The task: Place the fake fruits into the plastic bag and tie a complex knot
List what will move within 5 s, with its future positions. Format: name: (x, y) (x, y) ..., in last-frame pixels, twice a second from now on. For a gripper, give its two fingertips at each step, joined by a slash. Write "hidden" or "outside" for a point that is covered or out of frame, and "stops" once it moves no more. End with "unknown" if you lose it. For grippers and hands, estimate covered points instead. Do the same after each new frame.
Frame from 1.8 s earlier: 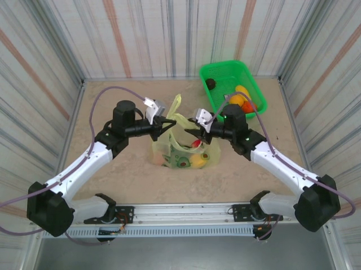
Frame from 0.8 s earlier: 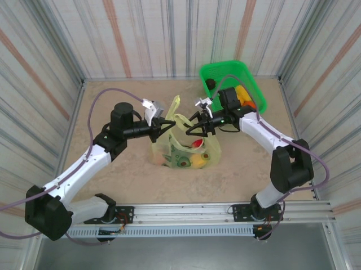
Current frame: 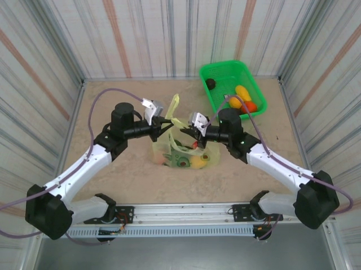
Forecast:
robot's left gripper: (175, 123)/(175, 123) (177, 125)/(178, 127) stops
robot's right gripper: (181, 130)/(181, 130) (180, 124)/(180, 124) (176, 126)/(176, 126) (173, 127)/(173, 127) (175, 130)/(175, 130) (175, 132)/(175, 132) (177, 131)/(177, 131) (182, 133)/(185, 121) (183, 127)/(184, 124) (181, 129)/(181, 129) (180, 129)/(180, 129)

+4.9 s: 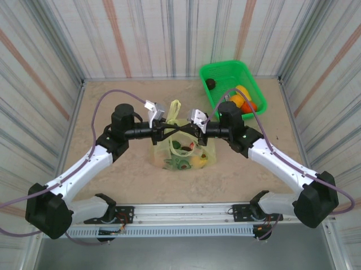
robot's right gripper: (180, 129)/(180, 129) (179, 130)/(179, 130) (186, 128)/(189, 118) (178, 102)/(183, 96) (180, 108)/(180, 108) (188, 109)/(188, 109) (184, 141)/(184, 141) (175, 139)/(176, 138) (185, 128)/(191, 120) (186, 117)/(193, 110) (186, 110)/(186, 110)

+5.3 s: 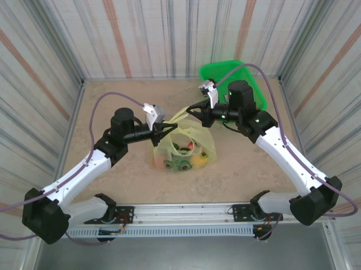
robot's left gripper: (176, 126)/(176, 126) (177, 125)/(177, 126) (176, 126)/(176, 126) (175, 128)/(175, 128) (172, 126)/(173, 127) (169, 125)/(173, 129) (162, 121)/(169, 129) (165, 120)/(174, 129) (173, 125)/(173, 125) (174, 124)/(174, 124) (176, 128)/(176, 128)
robot's right gripper: (188, 109)/(188, 109) (189, 109)/(189, 109) (190, 108)/(190, 108) (180, 146)/(180, 146) (172, 136)/(172, 136) (176, 136)/(176, 136) (175, 135)/(175, 135) (174, 136)/(174, 136) (174, 138)/(177, 135) (190, 136)/(194, 127) (183, 138)/(183, 128)

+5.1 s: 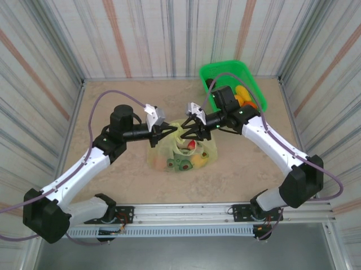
robot's left gripper: (176, 129)/(177, 129) (177, 129)/(177, 130) (177, 131)/(177, 131) (177, 130)/(177, 130) (167, 118)/(172, 128) (173, 105)/(177, 109) (185, 126)/(187, 131) (188, 129)/(189, 135) (188, 128)/(189, 133) (187, 124)/(189, 131) (189, 125)/(189, 129)
robot's right gripper: (181, 138)/(181, 129) (176, 139)/(176, 135) (175, 138)/(175, 138) (180, 134)/(180, 134) (185, 126)/(185, 126) (183, 130)/(183, 130) (185, 130)/(185, 130) (185, 125)/(185, 125) (185, 122)/(185, 122) (184, 124)/(184, 124) (183, 125)/(183, 125)

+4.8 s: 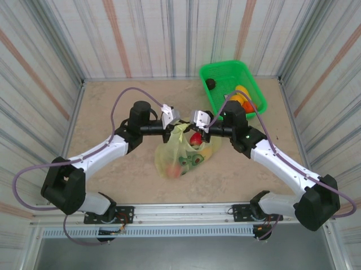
yellow plastic bag of fake fruit: (185, 150) (185, 150) (183, 150) (182, 149) (182, 149) (182, 149) (186, 147) (189, 144) (192, 143) (190, 144) (189, 145)
robot's left gripper: (188, 125)/(189, 130) (189, 128)/(189, 129) (186, 130)/(186, 130) (183, 132)/(183, 132) (183, 132)/(183, 132) (183, 132)/(183, 132) (175, 122)/(175, 122) (162, 118)/(162, 118) (152, 121)/(152, 121) (142, 120)/(155, 122) (106, 117)/(129, 116)
robot's right gripper: (183, 125)/(183, 125) (183, 125)/(183, 125) (191, 135)/(194, 125) (191, 134)/(196, 130) (177, 140)/(182, 139) (180, 136)/(180, 136) (195, 146)/(195, 146) (222, 149)/(222, 149) (235, 149)/(235, 149) (224, 142)/(234, 148) (236, 124)/(257, 127)

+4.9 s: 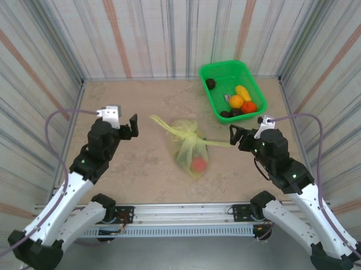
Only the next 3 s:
robot's left gripper: (113, 115)/(136, 116) (108, 121)/(129, 125) (113, 130)/(132, 132) (112, 125)/(131, 126) stops
robot's right gripper: (231, 127)/(251, 131) (247, 124)/(269, 127) (246, 131)/(264, 135) (241, 121)/(259, 123) stops

